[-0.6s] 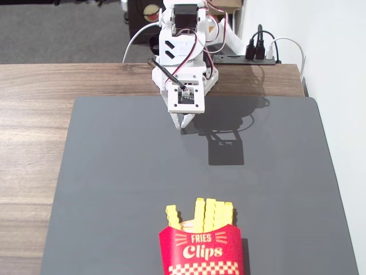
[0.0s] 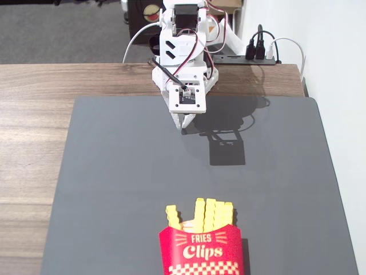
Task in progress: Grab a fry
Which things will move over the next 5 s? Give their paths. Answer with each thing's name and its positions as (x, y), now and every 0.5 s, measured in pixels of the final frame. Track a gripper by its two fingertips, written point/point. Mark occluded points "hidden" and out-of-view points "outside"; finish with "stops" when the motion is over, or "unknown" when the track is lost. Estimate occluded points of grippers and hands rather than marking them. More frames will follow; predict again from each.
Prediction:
yellow toy fry: (176, 229) (176, 229) (176, 229) (176, 229) (176, 229) (176, 229) (176, 229) (176, 229) hidden (182, 220) (184, 189)
gripper: (180, 127)/(180, 127) (183, 127)/(183, 127) (181, 119)/(181, 119) (174, 124)/(174, 124) (159, 155)/(177, 155) (154, 193)/(176, 192) (156, 215)/(179, 214) (161, 221)/(169, 220) (167, 221)/(172, 220) (169, 200)/(174, 199) (174, 164)/(179, 164)

